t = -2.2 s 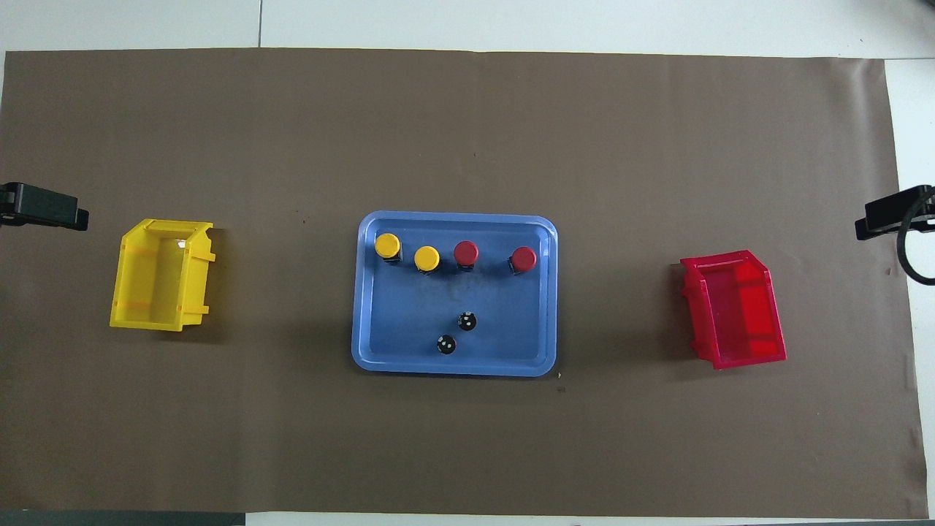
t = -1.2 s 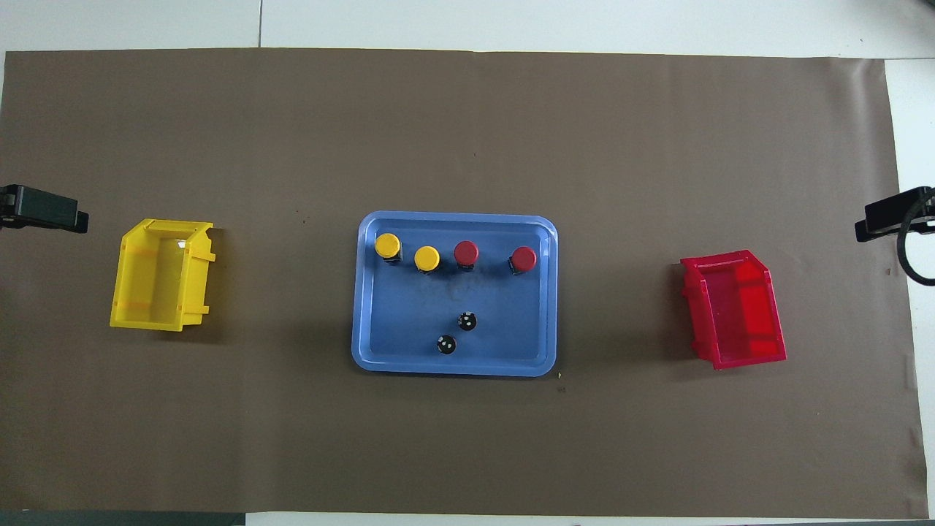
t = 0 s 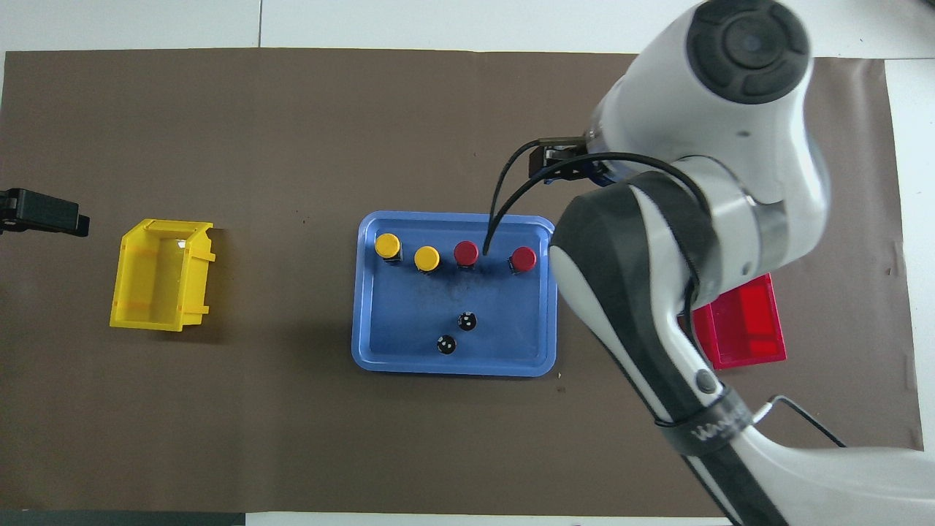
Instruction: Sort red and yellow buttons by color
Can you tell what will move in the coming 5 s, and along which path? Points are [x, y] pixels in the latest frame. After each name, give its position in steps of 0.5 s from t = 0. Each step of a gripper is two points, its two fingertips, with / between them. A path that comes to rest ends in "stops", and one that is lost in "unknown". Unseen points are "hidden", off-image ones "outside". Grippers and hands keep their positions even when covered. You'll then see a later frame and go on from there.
red button: [522, 260] hidden [522, 260] [522, 260] hidden hidden [735, 259] [737, 295] [741, 311] [740, 324] [735, 329]
robot's left gripper: [78, 225]/outside [80, 230]/outside [87, 231]/[8, 233] [93, 225]/[14, 230] [167, 217]/[93, 229] [311, 218]/[251, 236] [377, 227]/[325, 245] [394, 236]/[345, 253] [401, 239]/[354, 255] [401, 236]/[359, 251] [400, 236]/[362, 249]
robot's right gripper: [615, 176]/[546, 174] [554, 214]/[498, 213] [543, 244]/[491, 247] [539, 248]/[498, 249] [535, 254]/[506, 256] [552, 242]/[529, 244] [740, 239]/[715, 242] [742, 287]/[720, 290] [759, 299]/[737, 301] [746, 316]/[724, 318] [743, 322]/[721, 324]

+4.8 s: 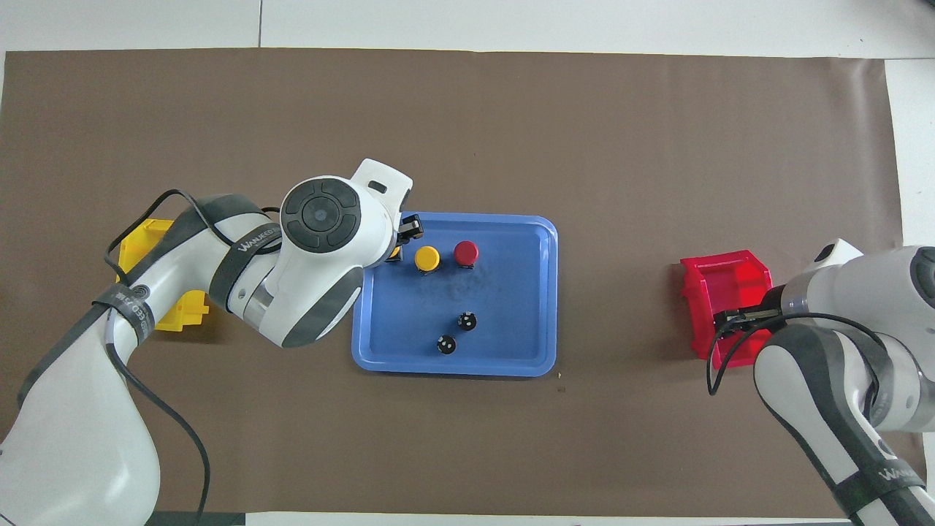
yellow button: [389, 247] [389, 247] [389, 247] [356, 238] [228, 223] [136, 247] [144, 272] [155, 289] [152, 298] stops
robot's left gripper: [400, 236]/[362, 250] [400, 237]/[363, 250] [395, 237]/[371, 246] [376, 229]/[352, 238] [234, 208]/[204, 213] [133, 231]/[104, 236] [143, 260]/[116, 264] [161, 277]/[136, 281] [156, 287]/[131, 292] [156, 282]/[126, 288] [169, 271]/[122, 281]
robot's right gripper: [743, 320]/[722, 322] [748, 322]/[718, 325] [763, 300]/[731, 303] [718, 255]/[667, 258] [591, 225]/[540, 219] [486, 228]/[441, 226] [485, 229]/[442, 227] [486, 238]/[446, 238] [486, 241]/[448, 241] [485, 248]/[447, 247] [478, 248]/[455, 248]

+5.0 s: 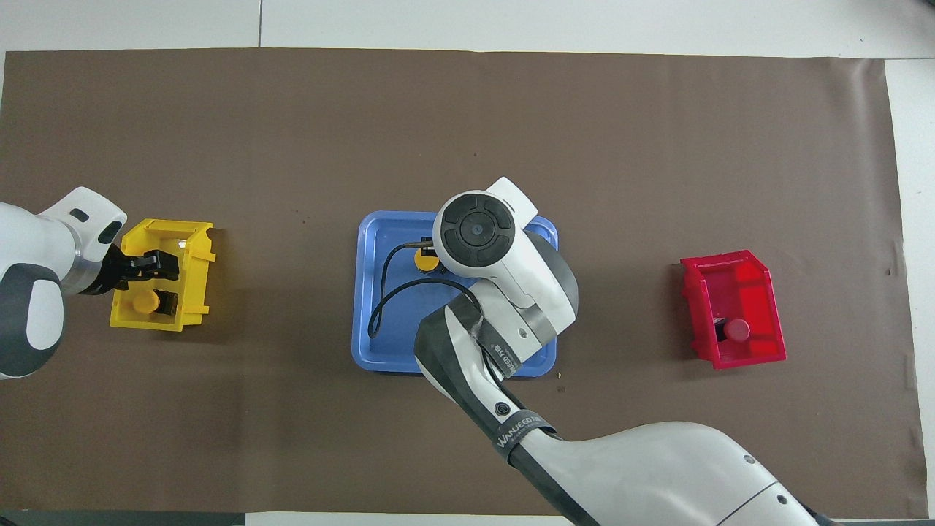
yellow button: [427, 259] [427, 259] [427, 259] [427, 259] hidden hidden hidden hidden hidden [221, 219] [139, 220]
red button: hidden hidden hidden [749, 270] [747, 279] [733, 285] [726, 288] stops
robot's left gripper: [169, 272]/[122, 282] [216, 247]/[158, 263] [344, 249]/[288, 269] [420, 243]/[368, 263] [444, 249]/[395, 266] [444, 249]/[406, 263] [440, 249]/[408, 262] [435, 249]/[413, 257] [366, 228]/[341, 237] [192, 198]/[164, 203] [133, 208]/[104, 211]
robot's right gripper: [478, 248]/[455, 248] [505, 230]/[480, 229] [692, 228]/[664, 229] [768, 252]/[742, 255] [761, 266]/[737, 268] [747, 272]/[723, 275] [734, 277]/[712, 280] [740, 278]/[707, 283] [763, 261]/[728, 267] [815, 237]/[767, 244] [917, 226]/[838, 230]

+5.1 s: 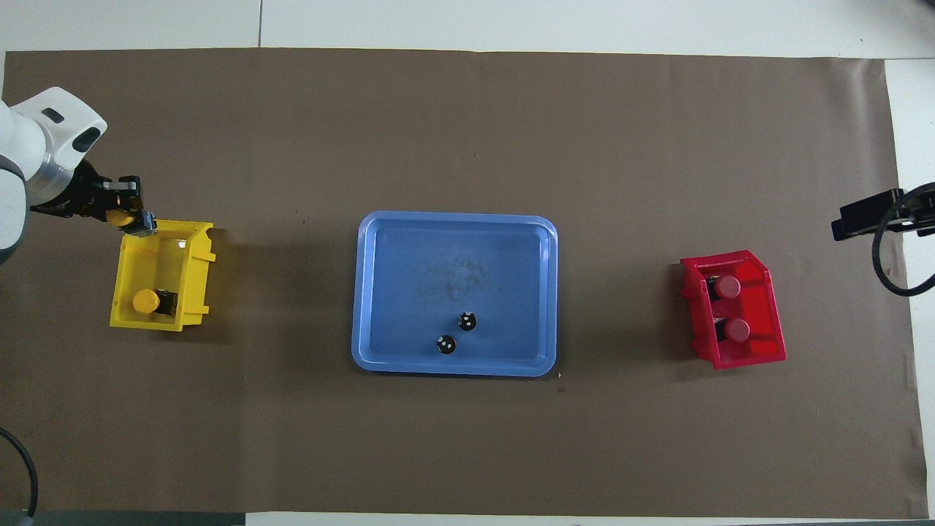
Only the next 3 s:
yellow button: [130, 221] [145, 244] [158, 248] stops
robot's left gripper: [132, 210]/[104, 214] [150, 237]/[123, 240] [163, 242]/[137, 244] [168, 240]/[141, 242] [168, 239]/[139, 242] [166, 236]/[132, 240] [156, 225]/[97, 231]

